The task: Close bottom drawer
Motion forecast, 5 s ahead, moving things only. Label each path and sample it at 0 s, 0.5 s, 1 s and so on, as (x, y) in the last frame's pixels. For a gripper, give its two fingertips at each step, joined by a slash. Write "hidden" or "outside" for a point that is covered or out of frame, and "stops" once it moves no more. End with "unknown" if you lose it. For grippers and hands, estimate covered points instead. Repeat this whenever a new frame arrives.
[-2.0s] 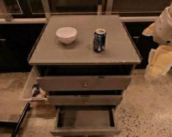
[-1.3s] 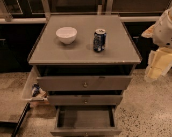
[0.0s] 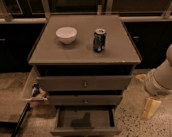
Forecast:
robot gripper: (136, 77)/(144, 119) (134, 85)/(138, 124) (131, 92)/(134, 128) (128, 98)/(130, 131) (125, 102)/(127, 134) (122, 107)/(123, 136) (121, 108)/(121, 136) (115, 116)/(114, 136) (109, 124)/(107, 136) (106, 128)/(106, 131) (105, 130)/(105, 131)

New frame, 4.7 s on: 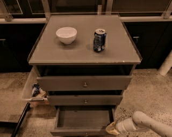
gray drawer with brass knob: (86, 121) (86, 121) (86, 121) (86, 121) (86, 121) (86, 121) (86, 120) (86, 118) (86, 116) (86, 116) (86, 115)
robot gripper: (106, 129)/(106, 130) (105, 131)/(105, 132) (103, 133)/(103, 134) (102, 134)/(102, 136) (101, 134)/(101, 136) (101, 134)/(101, 136) (101, 131)/(101, 136) (102, 127)/(101, 136) (101, 125)/(99, 136) (99, 121)/(99, 124) (98, 118)/(98, 119)

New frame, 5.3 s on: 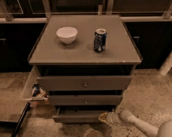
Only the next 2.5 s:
robot gripper: (98, 117)/(98, 118) (98, 117)/(98, 118) (101, 112)/(99, 124) (104, 108)/(100, 131) (105, 109)/(103, 133) (106, 110)/(105, 135)

